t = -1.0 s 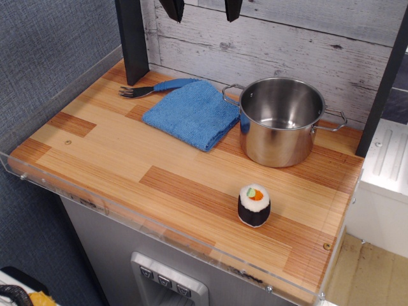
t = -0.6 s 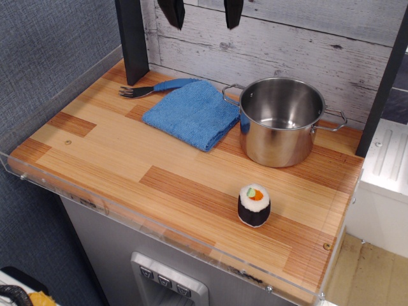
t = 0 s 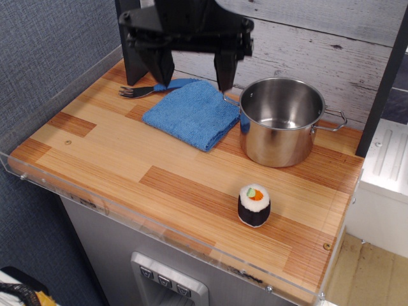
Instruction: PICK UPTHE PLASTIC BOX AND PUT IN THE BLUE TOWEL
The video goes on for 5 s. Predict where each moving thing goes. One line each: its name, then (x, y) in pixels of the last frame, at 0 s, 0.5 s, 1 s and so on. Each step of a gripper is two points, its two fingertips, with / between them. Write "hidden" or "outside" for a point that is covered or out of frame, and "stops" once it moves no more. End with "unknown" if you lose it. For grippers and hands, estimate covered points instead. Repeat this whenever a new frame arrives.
toy sushi roll: (254, 205) (254, 205) (254, 205) (257, 205) (259, 205) (257, 195) (256, 190) (253, 190) (249, 192) (246, 167) (204, 110)
black robot gripper: (166, 87)/(224, 92) (165, 142)/(225, 154) (182, 177)/(238, 193) (201, 192)/(255, 207) (220, 206)/(272, 221) (224, 207)/(275, 222) (226, 207)/(275, 221) (234, 208)/(270, 217) (235, 212)/(262, 217) (232, 189)/(261, 197) (189, 132)/(222, 139)

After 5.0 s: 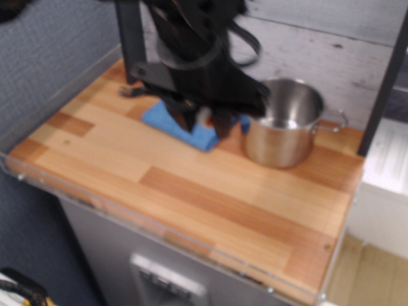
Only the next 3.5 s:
toy sushi roll: (204, 110) (184, 85) (163, 61) (176, 83) (184, 101) (186, 101) stops
black robot gripper: (189, 132)/(222, 139) (172, 108)/(201, 111) (154, 84)/(180, 84) (167, 103)/(190, 103) (175, 120)/(196, 120) (171, 121)/(203, 122) (169, 120)/(209, 122) (163, 92)/(207, 92)

